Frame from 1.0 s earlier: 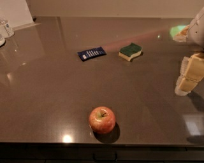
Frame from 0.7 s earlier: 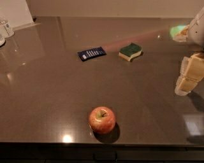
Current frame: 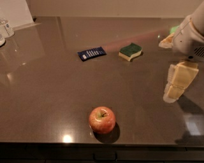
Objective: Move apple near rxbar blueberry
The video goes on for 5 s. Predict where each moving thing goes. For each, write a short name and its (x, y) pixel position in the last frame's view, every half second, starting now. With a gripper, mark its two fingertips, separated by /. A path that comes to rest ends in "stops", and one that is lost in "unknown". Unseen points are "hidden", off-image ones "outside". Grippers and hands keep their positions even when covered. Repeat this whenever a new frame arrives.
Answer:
red apple: (102, 120) (102, 120) (102, 120) (102, 120) (102, 120) (101, 118) (101, 115) (98, 95) (95, 62) (102, 44) (103, 39)
robot gripper with beige fingers: (168, 101)/(160, 45) (148, 115)/(137, 58) (130, 129)/(114, 72) (123, 138)/(103, 81) (118, 145)/(94, 88) (110, 136)/(95, 100) (106, 130)/(95, 101) (101, 109)/(95, 82) (95, 76)/(95, 53) (100, 58)/(102, 37) (101, 52)/(104, 32)

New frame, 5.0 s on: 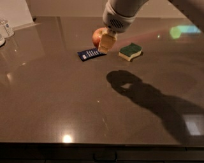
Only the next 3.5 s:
red apple: (103, 39) (103, 40) (103, 44) (103, 48) (102, 53) (102, 54) stops
robot gripper with beige fingers: (101, 52)/(104, 32) (100, 52)/(105, 34) (100, 54)/(106, 38) (99, 58)/(106, 42) (98, 61)/(105, 46) (97, 63)/(105, 48) (98, 64)/(106, 48) (96, 65)/(113, 46)

